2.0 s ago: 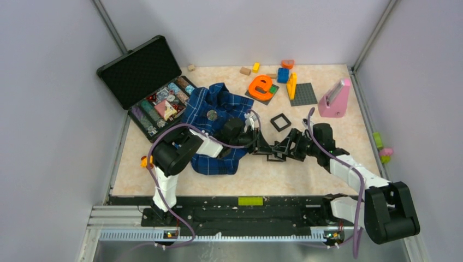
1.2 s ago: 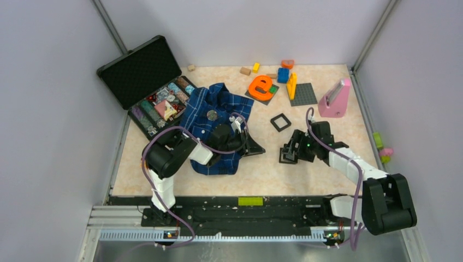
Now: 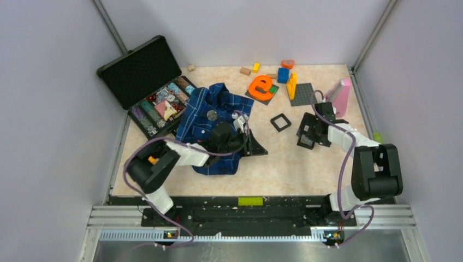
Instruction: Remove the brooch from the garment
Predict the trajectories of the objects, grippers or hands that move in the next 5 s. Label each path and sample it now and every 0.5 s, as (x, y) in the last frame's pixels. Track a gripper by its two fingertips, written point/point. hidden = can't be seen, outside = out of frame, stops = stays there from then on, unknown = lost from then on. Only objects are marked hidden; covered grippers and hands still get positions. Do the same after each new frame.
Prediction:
blue plaid shirt: (215, 130) (215, 130) (215, 130) (215, 130) (221, 139) (228, 150) (230, 154) (231, 158) stops
round silver brooch: (212, 115) hidden (212, 115) (212, 115) (223, 126) (235, 141) (236, 147) (237, 152) hidden hidden (231, 151)
robot's left gripper: (264, 153)/(268, 152) (206, 122)/(220, 121) (182, 121)/(195, 116) (189, 113)/(201, 109) (204, 110)/(205, 110) (205, 131)/(205, 131) (208, 140)/(221, 142) (224, 156)/(238, 161) (219, 149)/(238, 146) (224, 157)/(239, 150) (224, 156)/(237, 152)
robot's right gripper: (300, 135)/(318, 142) (277, 126)/(294, 126) (232, 124)/(241, 119) (219, 119)/(220, 118) (229, 127)/(229, 127) (245, 155)/(245, 155) (249, 163)/(249, 163) (242, 159)/(242, 159) (237, 160)/(237, 160) (234, 163)/(234, 163) (233, 164)/(233, 164)

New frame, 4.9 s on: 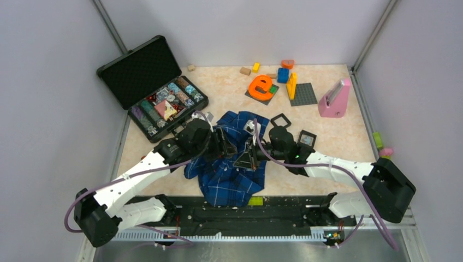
blue plaid shirt: (230, 159) (230, 159) (230, 159) (230, 159) (229, 158) (227, 155) (225, 153) (224, 152) stops
robot's left gripper: (225, 156)/(236, 152) (222, 154)/(234, 153) (223, 155)/(232, 155) (218, 156)/(235, 155) (225, 158)/(234, 157) (227, 155)/(235, 153) (228, 150)/(234, 150) (215, 127)/(222, 131) (241, 127)/(242, 136) (245, 132)/(244, 141) (247, 135)/(243, 142)
robot's right gripper: (233, 164)/(233, 164) (232, 164)/(232, 164) (231, 164)/(231, 164) (231, 164)/(231, 164) (231, 164)/(231, 164) (233, 163)/(233, 163) (230, 163)/(232, 161) (241, 147)/(244, 142) (242, 134)/(245, 127) (247, 144)/(248, 136) (254, 152)/(254, 139)

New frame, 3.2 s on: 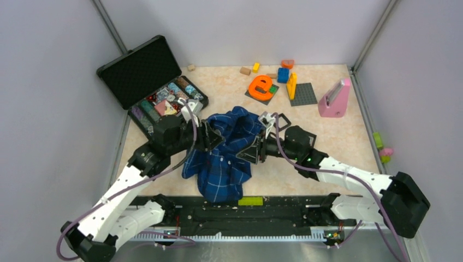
robot's left gripper: (216, 136)/(224, 138) (226, 127)/(232, 133) (244, 131)/(244, 140) (246, 134)/(245, 141) (248, 135)/(244, 140) (246, 140)/(243, 146) (242, 146)/(241, 152) (239, 149)/(238, 155) (239, 149)/(238, 155) (227, 133)/(232, 149) (211, 123)/(222, 132)
robot's right gripper: (237, 154)/(239, 150) (242, 133)/(245, 129) (246, 138)/(249, 130) (250, 150)/(251, 139) (255, 153)/(255, 139) (255, 148)/(256, 130) (247, 147)/(246, 133) (241, 152)/(239, 143) (237, 149)/(237, 146) (235, 140)/(235, 140) (230, 116)/(230, 116)

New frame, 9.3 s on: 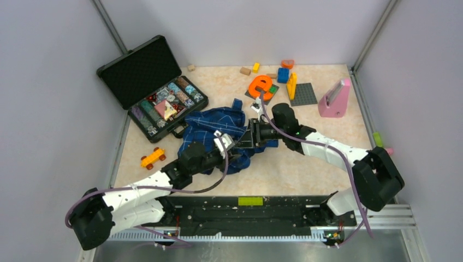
blue plaid shirt: (223, 138) (228, 145) (233, 151) (235, 155) (234, 155) stops
round silver brooch: hidden hidden (238, 136) (237, 134) (237, 135) (237, 136) (236, 137) (235, 137) (235, 155) (236, 158) (237, 158)
robot's left gripper: (241, 154)/(241, 155) (227, 137)/(235, 147) (230, 136)/(235, 152) (235, 132)/(239, 150) (240, 131)/(245, 146) (240, 138)/(242, 141) (239, 140)/(239, 141) (239, 141)/(239, 141) (239, 155)/(239, 155) (240, 158)/(240, 159) (241, 158)/(241, 159)
robot's right gripper: (235, 146)/(239, 145) (238, 133)/(240, 132) (240, 141)/(239, 139) (238, 139)/(237, 137) (237, 139)/(237, 138) (236, 138)/(237, 138) (237, 138)/(238, 137) (237, 138)/(239, 138) (244, 136)/(246, 133) (249, 148)/(252, 143) (241, 156)/(244, 150)

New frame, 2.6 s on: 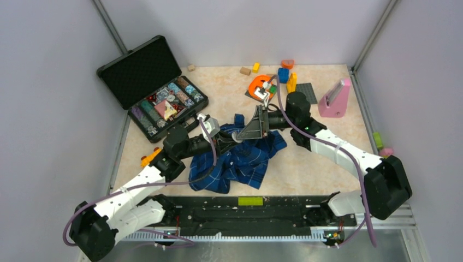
round silver brooch: (237, 136) (236, 137) (235, 138) (235, 156) (236, 159) (237, 158) (238, 156) stops
robot's left gripper: (240, 139)/(241, 141) (239, 140)/(239, 141) (239, 141)/(239, 142) (239, 157)/(239, 158) (240, 158)/(241, 159) stops
robot's right gripper: (236, 138)/(237, 137) (237, 138)/(239, 138) (238, 138)/(239, 137) (245, 136)/(248, 133) (248, 149)/(251, 144) (240, 156)/(244, 150) (238, 158)/(241, 151) (238, 159)/(241, 152) (240, 154)/(244, 147) (238, 159)/(242, 152) (238, 160)/(242, 153)

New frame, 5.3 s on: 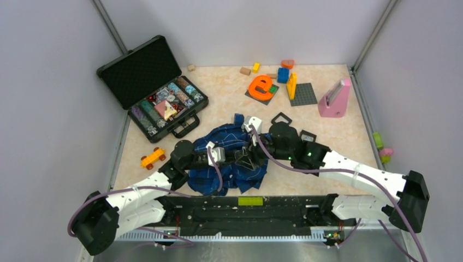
robot's right gripper: (237, 160)/(241, 153) (235, 161)/(239, 153) (232, 162)/(236, 155) (231, 162)/(235, 156) (227, 159)/(231, 154) (231, 157)/(242, 145) (241, 145)/(250, 138) (245, 152)/(247, 145) (245, 151)/(245, 148) (247, 153)/(248, 149) (248, 153)/(248, 153)

